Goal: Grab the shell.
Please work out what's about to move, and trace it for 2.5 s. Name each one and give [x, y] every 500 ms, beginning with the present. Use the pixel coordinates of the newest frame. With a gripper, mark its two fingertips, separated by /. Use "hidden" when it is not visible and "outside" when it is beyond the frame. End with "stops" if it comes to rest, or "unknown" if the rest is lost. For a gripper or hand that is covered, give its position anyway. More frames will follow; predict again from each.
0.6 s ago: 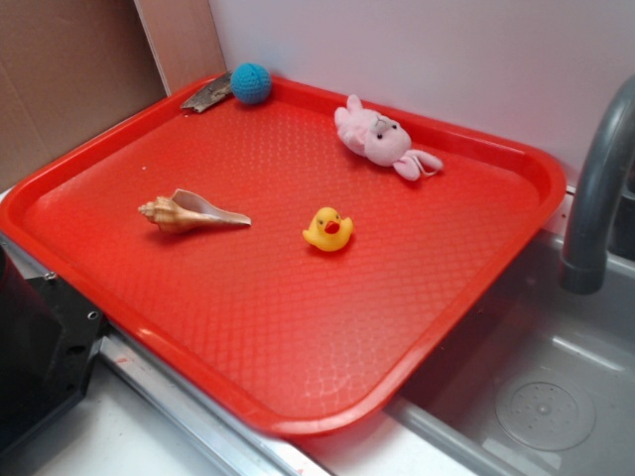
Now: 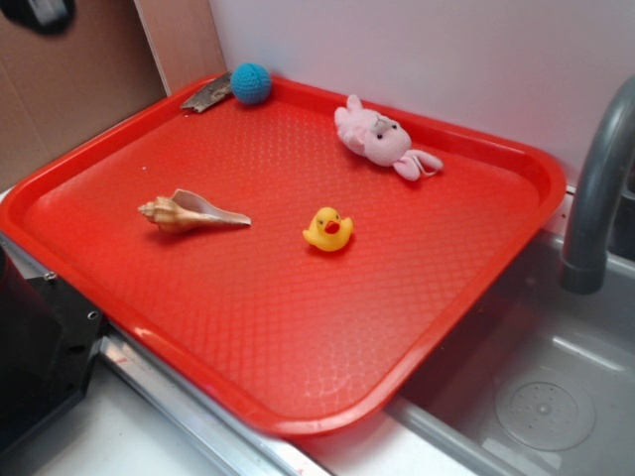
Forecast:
tan spiral seashell: [189, 212] [189, 212] [189, 212] [185, 208] [165, 170] [97, 52]
robot's right gripper: [10, 13]/[59, 36] [132, 128]/[157, 177] [167, 204]/[182, 250] [183, 217]/[197, 253] [151, 183]/[175, 206] [57, 44]/[108, 46]

